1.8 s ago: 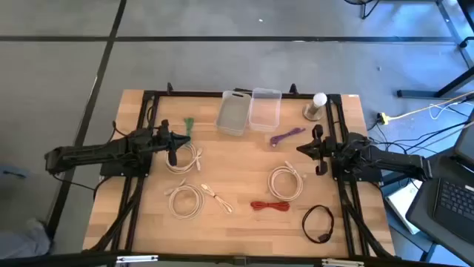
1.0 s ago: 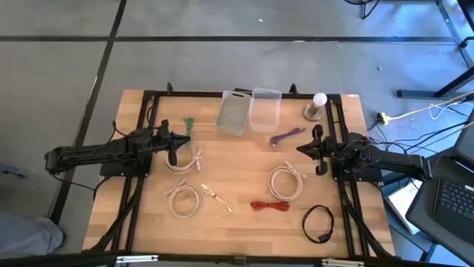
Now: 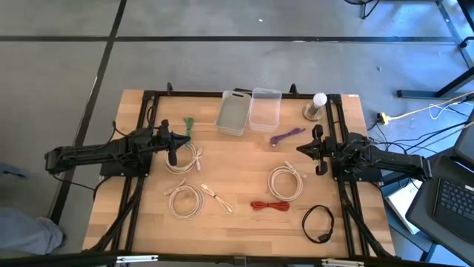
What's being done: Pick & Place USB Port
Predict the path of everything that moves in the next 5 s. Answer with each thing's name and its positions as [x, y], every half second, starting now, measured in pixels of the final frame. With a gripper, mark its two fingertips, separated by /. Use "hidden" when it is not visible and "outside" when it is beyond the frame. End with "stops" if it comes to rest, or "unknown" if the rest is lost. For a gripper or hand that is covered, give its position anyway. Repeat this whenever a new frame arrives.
robot's left gripper: [191, 139]/[191, 139] [191, 139]/[191, 139] [191, 136]/[191, 137] [188, 133]/[188, 133] [176, 113]/[176, 113] [159, 81]/[159, 81] [174, 91]/[174, 91] [175, 107]/[175, 107] [171, 103]/[171, 103] stops
robot's right gripper: [296, 149]/[296, 148] [296, 149]/[296, 148] [298, 147]/[298, 147] [308, 142]/[308, 141] [314, 115]/[315, 114] [350, 99]/[350, 99] [296, 108]/[296, 108] [296, 132]/[296, 131] [290, 146]/[290, 139] [286, 140]/[286, 133] [285, 144]/[285, 139]

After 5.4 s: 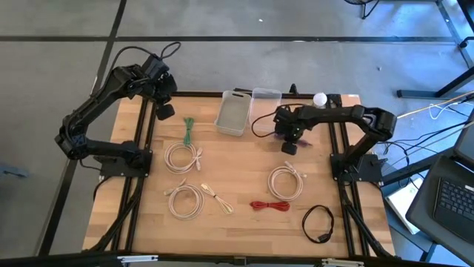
purple cable bundle: [293, 140] [290, 131] [265, 93] [266, 108] [266, 111] stops
robot's left gripper: [171, 99]/[171, 100] [172, 97]/[172, 97] [176, 94]/[176, 94] [176, 94]/[176, 94] [176, 94]/[176, 94] [176, 94]/[176, 94] [176, 94]/[176, 94] [176, 94]/[176, 94] [173, 97]/[173, 98] [173, 114]/[175, 116] [179, 130]/[186, 132]
robot's right gripper: [288, 140]/[288, 140] [286, 125]/[286, 125] [263, 88]/[263, 88] [262, 102]/[262, 102] [263, 105]/[263, 105] [264, 110]/[264, 110] [265, 110]/[265, 110] [262, 111]/[266, 109] [269, 93]/[272, 91] [285, 83]/[289, 80] [287, 83]/[290, 80]

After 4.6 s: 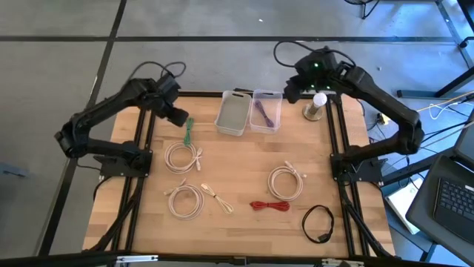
green cable bundle: [188, 131] [188, 131] [187, 128] [185, 124] [198, 96] [210, 68] [217, 72] [224, 75] [221, 77] [228, 77] [246, 80]
robot's left gripper: [173, 118]/[177, 120] [179, 130]/[187, 132] [184, 132]/[191, 135] [188, 124]/[189, 124] [201, 84]/[201, 85] [215, 70]/[215, 71] [226, 75]/[226, 76] [228, 77]/[228, 78] [229, 80]/[228, 81] [229, 81]/[228, 82] [227, 75]/[223, 82]
robot's right gripper: [287, 82]/[290, 80] [287, 83]/[290, 80] [288, 84]/[290, 81] [288, 83]/[291, 79] [285, 75]/[288, 72] [262, 68]/[263, 64] [241, 74]/[242, 69] [232, 71]/[233, 67] [215, 76]/[216, 72] [216, 74]/[216, 73] [243, 67]/[244, 66]

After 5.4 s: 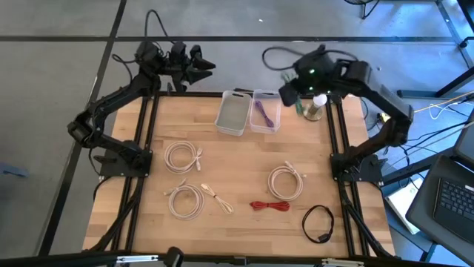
green cable bundle: [293, 93] [280, 108] [274, 111] [268, 113] stops
robot's left gripper: [216, 67]/[213, 73] [217, 74]/[215, 79] [218, 73]/[215, 79] [218, 73]/[216, 78] [218, 72]/[216, 77] [218, 72]/[216, 78] [218, 73]/[216, 78] [218, 74]/[215, 80] [217, 76]/[214, 82] stops
robot's right gripper: [286, 86]/[287, 86] [272, 104]/[273, 104] [266, 103]/[267, 103] [263, 103]/[264, 103] [262, 107]/[263, 106] [261, 109]/[262, 109] [256, 108]/[263, 104] [265, 115]/[268, 110] [275, 167]/[277, 161] [274, 207]/[276, 201] [271, 209]/[273, 203]

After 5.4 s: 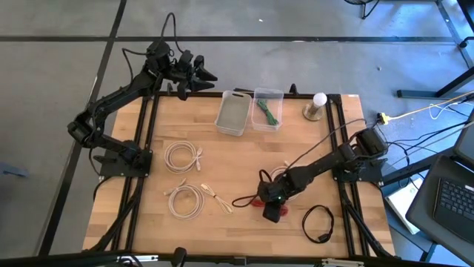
red cable bundle: [270, 206] [264, 178] [259, 149] [262, 118] [269, 93] [269, 101] [268, 106] [268, 110] [270, 108] [273, 100] [273, 107]
robot's right gripper: [269, 211]/[270, 205] [262, 211]/[262, 211] [257, 160]/[257, 159] [263, 112]/[263, 112] [269, 94]/[269, 94] [268, 109]/[268, 109] [268, 112]/[268, 112] [269, 113]/[269, 113] [267, 110]/[271, 108] [266, 104]/[272, 102] [269, 109]/[274, 106]

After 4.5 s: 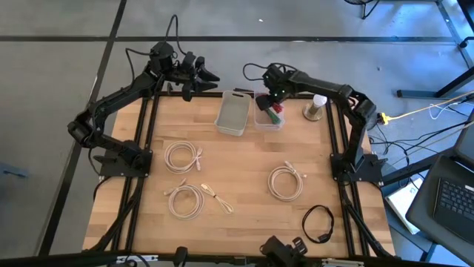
red cable bundle: [273, 100] [273, 107] stops
thin cream cable bundle: [218, 199] [218, 199] [218, 199] [218, 199] [218, 199] [218, 199] [218, 199] [217, 199] [216, 199] [211, 201] [202, 205]
robot's left gripper: [220, 80]/[218, 86] [220, 79]/[218, 85] [217, 81]/[214, 86] [207, 102]/[202, 104] [220, 144]/[219, 149] [211, 175]/[208, 181] [212, 184]/[207, 189] [225, 193]/[220, 198] [220, 195]/[216, 200] [206, 198]/[203, 200] [204, 199]/[201, 201]
robot's right gripper: [266, 104]/[272, 102] [269, 109]/[274, 106] [271, 108]/[275, 106] [293, 121]/[295, 120] [305, 119]/[307, 118] [307, 112]/[309, 110] stops

